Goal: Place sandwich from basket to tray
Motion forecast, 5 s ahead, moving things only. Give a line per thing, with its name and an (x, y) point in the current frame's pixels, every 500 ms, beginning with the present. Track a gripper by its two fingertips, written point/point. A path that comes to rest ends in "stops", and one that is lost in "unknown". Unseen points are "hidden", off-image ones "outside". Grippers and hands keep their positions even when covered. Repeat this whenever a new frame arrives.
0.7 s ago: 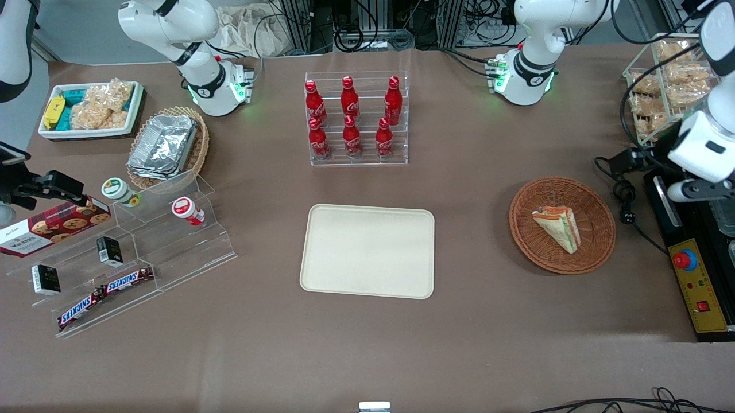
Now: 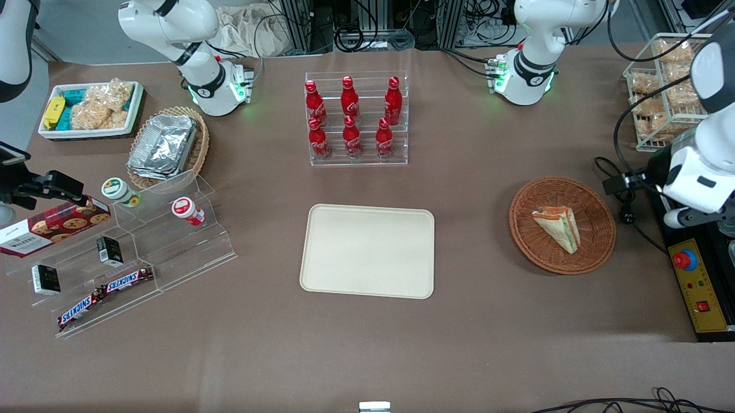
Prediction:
triangular wrapped sandwich: (558, 227) (558, 227) (558, 227) (558, 227) (558, 227) (558, 227) (558, 227) (539, 222) (513, 215) (486, 208) hidden
right gripper: (603, 181)/(608, 194) (583, 205)/(589, 217) (569, 220)/(576, 230) (563, 223)/(571, 233) (557, 226)/(566, 235) (554, 224)/(564, 234) (553, 222)/(563, 232) (533, 217)/(544, 228) (506, 211)/(518, 222) (479, 205)/(492, 216) (452, 218)/(466, 227)

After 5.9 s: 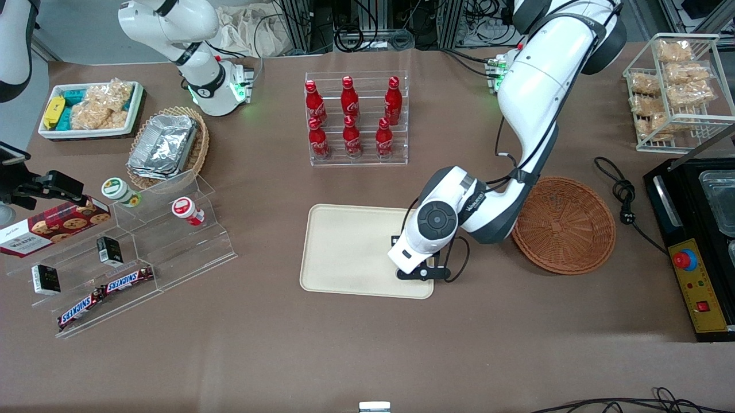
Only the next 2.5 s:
right gripper: (405, 254)/(423, 256) (441, 230)/(454, 236) (476, 207)/(485, 216) (511, 184)/(516, 196) (573, 167)/(578, 180) (609, 158)/(613, 171)

